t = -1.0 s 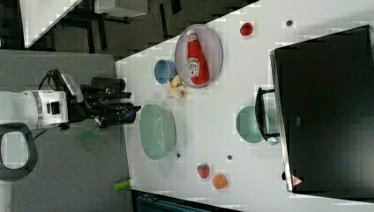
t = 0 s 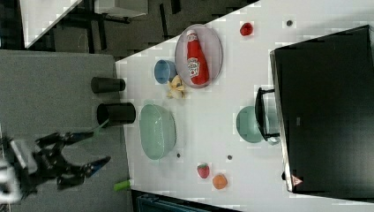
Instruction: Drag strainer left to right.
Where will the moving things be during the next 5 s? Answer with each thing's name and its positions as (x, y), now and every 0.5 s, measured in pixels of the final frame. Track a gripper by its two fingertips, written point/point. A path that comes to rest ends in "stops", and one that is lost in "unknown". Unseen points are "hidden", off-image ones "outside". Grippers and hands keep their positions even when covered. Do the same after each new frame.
green oval strainer: (157, 131) (157, 131) (157, 131) (158, 131) (160, 132) (163, 133) (167, 130) (181, 125) (196, 121) (208, 121) (219, 121)
black robot gripper: (93, 134)/(110, 158) (112, 132)/(124, 154) (131, 129)/(138, 150) (149, 127)/(152, 147) (155, 123)/(161, 144) (162, 119)/(169, 141) (172, 119)/(175, 143) (188, 113)/(191, 139) (204, 107)/(207, 134) (219, 106)/(221, 134) (234, 105)/(235, 134)

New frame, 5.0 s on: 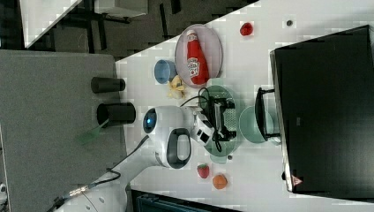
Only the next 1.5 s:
black robot gripper: (235, 105)/(236, 134) (198, 112)/(204, 140) (155, 122)/(166, 149) (113, 132)/(128, 158)

